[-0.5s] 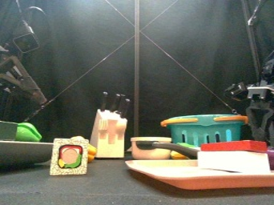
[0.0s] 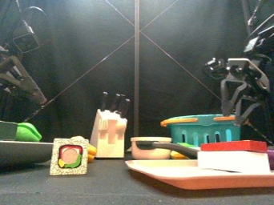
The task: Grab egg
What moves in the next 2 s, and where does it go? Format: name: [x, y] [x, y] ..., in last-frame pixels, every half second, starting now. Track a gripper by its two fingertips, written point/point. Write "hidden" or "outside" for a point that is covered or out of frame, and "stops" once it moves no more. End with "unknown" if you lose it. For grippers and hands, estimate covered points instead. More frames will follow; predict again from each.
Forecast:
right gripper: [225, 116]/[238, 125] [226, 128]/[229, 133] [224, 143]/[226, 147] [223, 149]/[225, 153] [219, 150]/[221, 153]

